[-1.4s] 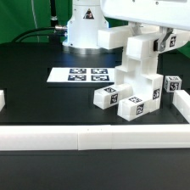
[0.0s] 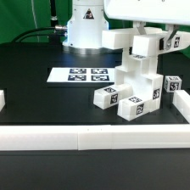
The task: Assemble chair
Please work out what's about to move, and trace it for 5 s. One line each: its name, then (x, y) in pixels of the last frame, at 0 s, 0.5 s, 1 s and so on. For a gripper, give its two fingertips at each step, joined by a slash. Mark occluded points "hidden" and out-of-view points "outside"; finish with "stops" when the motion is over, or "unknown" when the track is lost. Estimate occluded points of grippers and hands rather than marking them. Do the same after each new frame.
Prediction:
white chair backrest: (151, 40) (148, 40) (145, 40) (144, 39) (145, 40) (146, 40) (147, 39) (148, 40) (145, 40) (146, 40) (147, 40)
gripper: (148, 46)/(162, 48) (146, 44)/(160, 45) (140, 45)/(153, 47) (141, 45)/(154, 47) (142, 46)/(156, 47) (143, 46)/(157, 47) (145, 45)/(158, 46) (142, 46)/(155, 47) (141, 47)/(155, 48) (145, 46)/(158, 47) (140, 47)/(153, 48)

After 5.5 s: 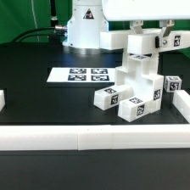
white chair backrest: (150, 40) (150, 40) (146, 40) (147, 40) (148, 40) (147, 40) (147, 40) (145, 40) (145, 41) (146, 41) (147, 42)
gripper: (145, 46)/(158, 47) (145, 47)/(158, 47) (141, 46)/(154, 47) (141, 47)/(154, 47) (142, 46)/(155, 47) (142, 47)/(154, 48) (142, 46)/(154, 47) (140, 48)/(152, 49) (139, 48)/(151, 48) (141, 49)/(153, 51) (141, 49)/(154, 51)

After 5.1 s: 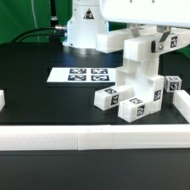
white chair backrest: (147, 42) (147, 43) (146, 51) (145, 58) (143, 63) (141, 63) (138, 64) stops
white chair seat with legs: (134, 89) (135, 89) (134, 88) (133, 88) (132, 89) (129, 89) (127, 89) stops
gripper: (141, 49)/(155, 51) (141, 50)/(154, 52) (143, 57)/(155, 59) (139, 67)/(152, 70) (137, 72)/(150, 75) (132, 72)/(147, 75) (116, 69)/(148, 75) (117, 41)/(152, 43) (115, 40)/(152, 41) (114, 38)/(149, 37) (112, 42)/(144, 38)

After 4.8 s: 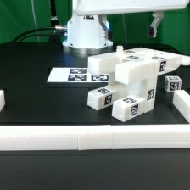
white chair backrest: (138, 64) (138, 64) (138, 64) (138, 64) (138, 64) (139, 64) (144, 67) (150, 70) (153, 71) (161, 75) (164, 77)
white chair seat with legs: (127, 89) (127, 89) (127, 89) (127, 89) (127, 89) (127, 89) (131, 93) (135, 97) (137, 98) (144, 104) (146, 106)
gripper: (112, 40)/(147, 37) (113, 43)/(142, 38) (102, 47)/(129, 42) (100, 48)/(125, 44) (96, 60)/(120, 57) (102, 65)/(126, 62) (106, 68)/(131, 65) (107, 72)/(134, 68) (107, 72)/(134, 69) (114, 73)/(143, 70) (113, 73)/(143, 70)

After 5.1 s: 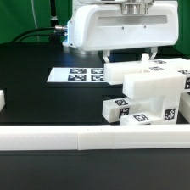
gripper: (113, 74)/(143, 70) (134, 69)/(164, 66) (139, 70)/(168, 67) (154, 72)/(184, 69) (151, 73)/(181, 70) (157, 78)/(185, 76) (159, 81)/(187, 79) (167, 86)/outside (164, 87)/outside (163, 87)/(188, 85) (169, 87)/(182, 86)

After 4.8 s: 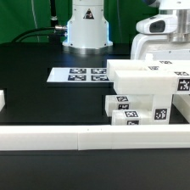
white cube nut with markers: hidden hidden hidden (175, 47) (173, 38) (171, 35) (170, 38) (169, 42) (167, 49) (165, 53) (164, 55)
gripper: (166, 87)/(185, 86) (170, 86)/(182, 86) (170, 83)/(182, 82) (171, 49)/(185, 47) (169, 47)/(183, 45) (169, 38)/(184, 36) (164, 39)/(180, 37) (165, 43)/(180, 41) (167, 50)/(182, 49) (161, 57)/(176, 56) (161, 57)/(176, 56)

